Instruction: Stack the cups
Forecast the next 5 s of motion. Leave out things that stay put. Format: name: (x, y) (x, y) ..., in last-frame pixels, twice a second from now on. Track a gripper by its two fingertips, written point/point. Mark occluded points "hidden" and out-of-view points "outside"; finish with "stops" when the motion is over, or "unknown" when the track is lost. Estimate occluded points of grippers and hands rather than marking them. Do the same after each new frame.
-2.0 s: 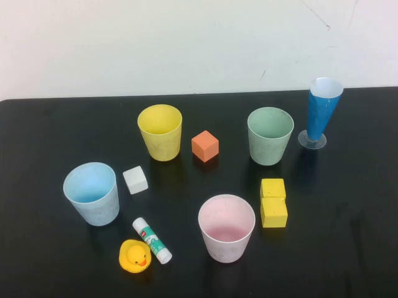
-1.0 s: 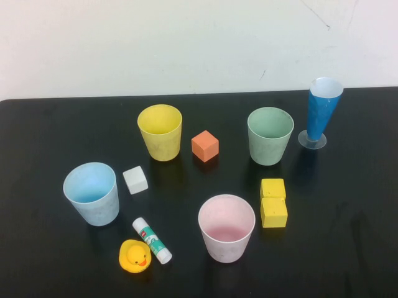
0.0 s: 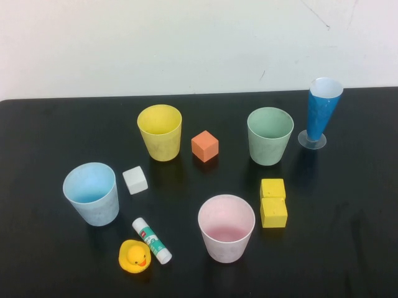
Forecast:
light blue cup: (92, 193) (92, 193) (92, 193) (97, 181) (121, 120) (144, 78) (157, 111) (162, 124) stops
pink cup: (226, 228) (226, 228) (226, 228) (226, 228) (226, 228) (226, 228) (226, 228) (226, 228) (226, 221) (226, 186) (226, 152)
robot's left gripper: outside outside (25, 153)/(26, 154) (47, 170)/(75, 177) (76, 161)/(77, 161) (116, 68)/(117, 68) (132, 92)/(141, 95) (90, 42)/(92, 43) outside (15, 138)/(15, 138) (13, 240)/(13, 240)
robot's right gripper: outside outside outside outside outside outside outside (390, 199)/(390, 199) (256, 184)/(256, 183) (232, 210)/(233, 186) (216, 189)/(217, 187)

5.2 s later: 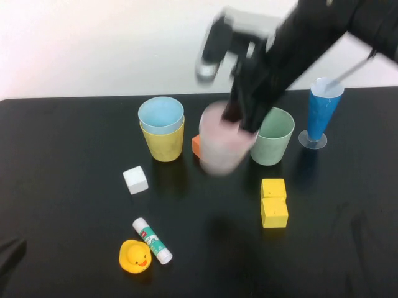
pink cup: (226, 138) (268, 102) (270, 123) (269, 127) (265, 125) (223, 94) (173, 75) (170, 89) (161, 108) stops
green cup: (269, 135) (269, 135) (269, 138) (269, 135) (263, 132) (219, 102) (169, 84) (167, 97) (161, 115) (161, 119) (162, 119)
robot's left gripper: (7, 246)/(7, 246) (4, 239)/(5, 239) (5, 236)/(5, 236) (5, 235)/(6, 235) (9, 228)/(9, 228) (33, 229)/(33, 229) (34, 230)/(35, 231) (34, 230)/(35, 231) (34, 230)/(34, 230) (12, 219)/(12, 219) outside
robot's right gripper: (227, 121)/(227, 120) (274, 87)/(274, 85) (273, 107)/(276, 102) (259, 110)/(268, 95) (255, 157)/(261, 145) (197, 111)/(199, 106) (161, 107)/(162, 102) (158, 116)/(159, 111) (148, 116)/(153, 97) outside (366, 60)/(366, 60)

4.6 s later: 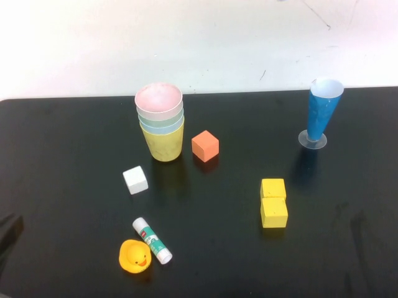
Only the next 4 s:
robot's left gripper: (4, 220)/(5, 220) outside outside outside outside outside outside stops
robot's right gripper: outside (384, 114)/(385, 113) outside outside outside outside outside outside outside

